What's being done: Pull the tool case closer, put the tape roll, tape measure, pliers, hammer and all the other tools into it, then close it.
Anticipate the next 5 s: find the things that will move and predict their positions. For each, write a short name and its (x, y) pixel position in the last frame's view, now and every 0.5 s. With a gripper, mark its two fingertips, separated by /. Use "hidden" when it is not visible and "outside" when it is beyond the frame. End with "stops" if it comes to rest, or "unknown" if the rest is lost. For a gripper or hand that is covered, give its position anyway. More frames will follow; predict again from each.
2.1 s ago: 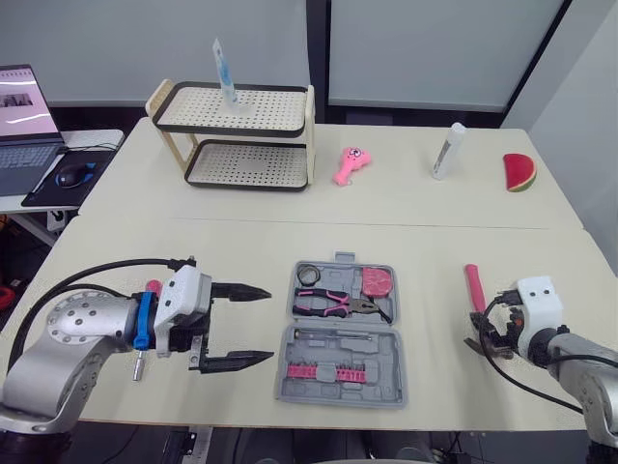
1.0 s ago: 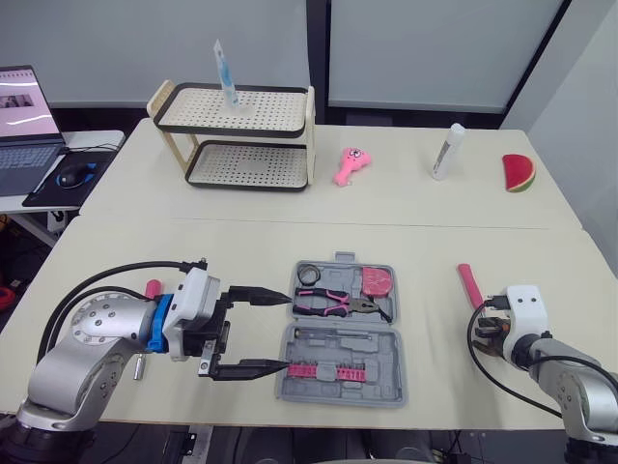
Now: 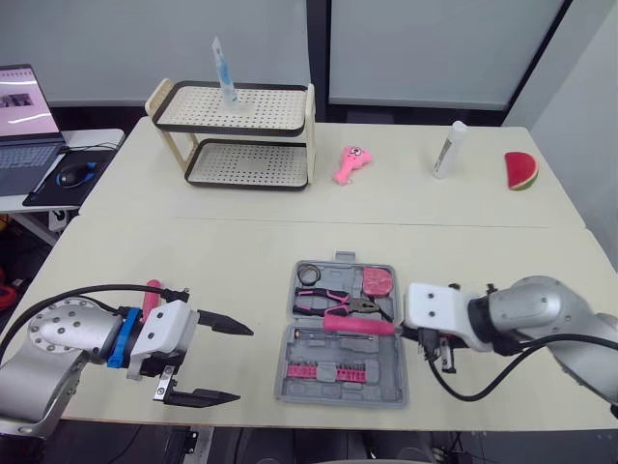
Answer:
pink-handled hammer: (391, 332) (351, 360) (341, 356) stops
left gripper: (254, 334)/(240, 396) (251, 337)/(236, 399) (253, 338)/(240, 399) (255, 338)/(242, 399) (255, 336)/(244, 397) (256, 336)/(245, 397) (241, 334)/(236, 391) (172, 336)/(184, 373) (102, 338)/(133, 354) (78, 338)/(116, 346) (64, 352)/(105, 355)
right gripper: (402, 327)/(401, 334) (366, 354)/(366, 364) (356, 349)/(355, 359) (350, 349)/(349, 358) (344, 348)/(342, 355) (344, 349)/(342, 355) (357, 347)/(354, 356) (420, 339)/(411, 363) (484, 330)/(469, 369) (518, 324)/(497, 366) (461, 278)/(451, 330)

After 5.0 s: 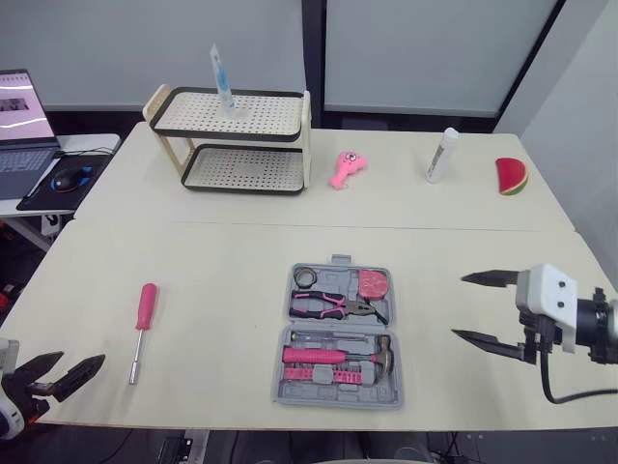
pink-handled screwdriver: (143, 329) (150, 324) (150, 324) (167, 322) (210, 318) (240, 316) (246, 316) (248, 315) (250, 313) (246, 314) (244, 315)
left gripper: (64, 352)/(105, 355) (83, 339)/(126, 335) (118, 322)/(154, 318) (158, 309)/(187, 306) (207, 304)/(226, 303) (239, 301)/(253, 301) (245, 300)/(259, 299) (223, 308)/(256, 314) (227, 276)/(233, 317) (231, 285)/(252, 307) (235, 298)/(269, 299)
right gripper: (461, 278)/(451, 330) (390, 275)/(393, 334) (385, 278)/(389, 337) (383, 282)/(387, 340) (384, 284)/(388, 343) (385, 287)/(389, 345) (387, 287)/(392, 345) (389, 284)/(394, 342) (388, 281)/(386, 337) (381, 288)/(373, 343) (374, 296)/(364, 350)

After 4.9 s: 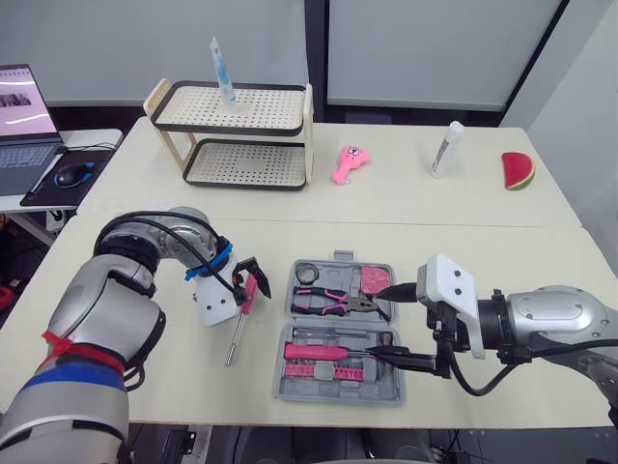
pink-handled screwdriver: (242, 315) (252, 313) (252, 322) (244, 307) (229, 294) (232, 282) (239, 279) (236, 287) (233, 289) (238, 288) (243, 289)
left gripper: (232, 298)/(270, 299) (249, 299)/(266, 300) (249, 312)/(260, 313) (239, 298)/(250, 297) (222, 286)/(233, 284) (225, 279)/(235, 274) (236, 274)/(239, 281) (229, 284)/(237, 294) (227, 287)/(237, 294) (221, 292)/(246, 303) (216, 282)/(246, 297)
right gripper: (375, 295)/(364, 349) (374, 300)/(363, 355) (374, 300)/(364, 355) (368, 302)/(358, 357) (361, 297)/(350, 351) (359, 290)/(346, 342) (355, 288)/(344, 339) (347, 292)/(340, 345) (339, 286)/(331, 339) (336, 283)/(327, 335) (334, 278)/(324, 331)

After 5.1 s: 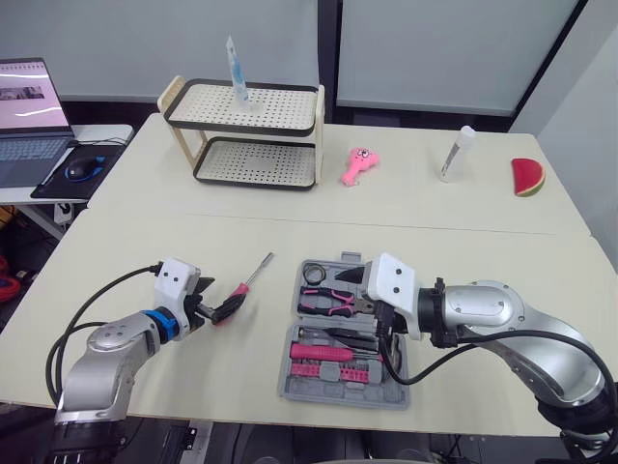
pink-handled screwdriver: (243, 289) (243, 289) (245, 296) (256, 328) (297, 363) (333, 380) (342, 383) (341, 386) stops
left gripper: (214, 279)/(245, 295) (228, 280)/(258, 296) (241, 289)/(258, 299) (254, 321)/(260, 336) (296, 354)/(297, 372) (332, 370)/(333, 389) (341, 373)/(342, 392) (342, 371)/(344, 397) (348, 360)/(351, 413) (330, 372)/(332, 392) (326, 377)/(327, 384)
right gripper: (334, 277)/(323, 330) (332, 279)/(322, 332) (340, 282)/(330, 336) (380, 298)/(375, 357) (421, 327)/(427, 393) (439, 344)/(451, 412) (440, 345)/(452, 412) (440, 344)/(451, 410) (439, 344)/(449, 412) (438, 341)/(446, 408) (437, 340)/(445, 407)

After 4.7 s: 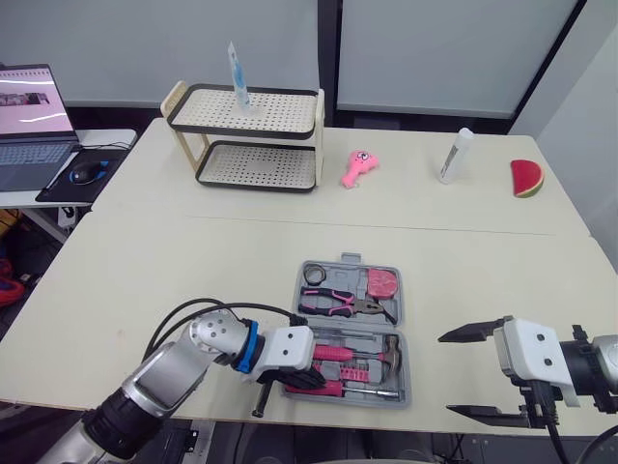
pink-handled hammer: (345, 356) (345, 356) (345, 356) (345, 356) (345, 356) (345, 356) (345, 359) (345, 366) (345, 371) stops
pink-handled screwdriver: (340, 390) (340, 390) (340, 390) (340, 390) (340, 390) (340, 390) (340, 393) (339, 402) (339, 408) stops
grey tool case: (347, 334) (347, 334) (347, 334) (347, 334) (347, 334) (346, 335) (346, 338) (345, 345) (344, 350) stops
black tape roll: (313, 275) (313, 275) (313, 275) (313, 275) (313, 275) (313, 275) (312, 277) (311, 282) (310, 286) stops
pink and black pliers: (339, 304) (339, 304) (339, 304) (339, 304) (339, 304) (339, 304) (339, 306) (338, 312) (337, 316) stops
left gripper: (323, 377)/(324, 384) (328, 378)/(329, 384) (312, 357)/(312, 364) (294, 333)/(294, 338) (288, 318)/(288, 322) (296, 318)/(296, 322) (301, 321)/(300, 323) (299, 327)/(298, 330) (298, 331)/(297, 334) stops
right gripper: (437, 339)/(445, 407) (437, 341)/(444, 408) (436, 329)/(438, 392) (427, 331)/(427, 360) (414, 335)/(413, 340) (402, 332)/(401, 336) (396, 329)/(396, 332) (396, 334)/(395, 337) stops

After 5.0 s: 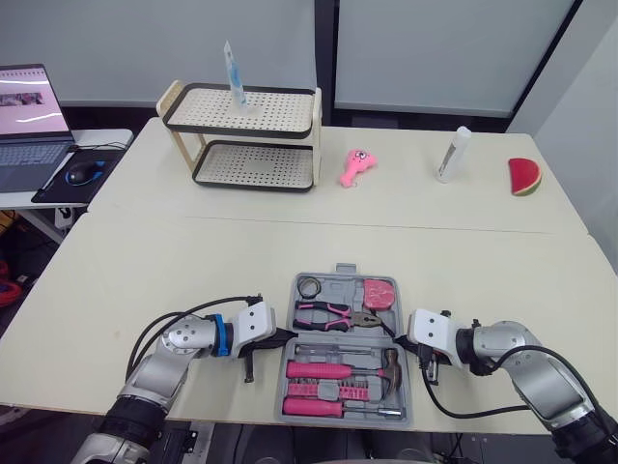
grey tool case: (344, 351) (343, 353) (343, 353) (343, 353) (343, 353) (343, 353) (341, 353) (337, 352) (335, 352) (334, 353) (334, 358)
black tape roll: (309, 287) (309, 287) (309, 287) (309, 287) (309, 287) (309, 287) (306, 288) (298, 288) (291, 290) (288, 296) (285, 301)
pink and black pliers: (336, 317) (336, 318) (336, 318) (336, 318) (336, 318) (336, 318) (334, 319) (328, 319) (323, 320) (321, 322) (319, 324)
left gripper: (298, 334)/(297, 336) (273, 338)/(273, 342) (304, 382)/(304, 387) (327, 389)/(326, 394) (332, 392)/(331, 396) (331, 392)/(330, 397) (331, 393)/(330, 398) (329, 395)/(328, 400) (315, 395)/(314, 400) (295, 392)/(294, 398) (271, 389)/(271, 394)
right gripper: (394, 338)/(393, 341) (416, 347)/(415, 351) (422, 340)/(421, 343) (417, 330)/(416, 333) (408, 299)/(408, 302) (382, 294)/(381, 297) (366, 286)/(365, 288) (364, 278)/(359, 283) (367, 275)/(356, 288) (370, 276)/(353, 303) (380, 286)/(362, 325)

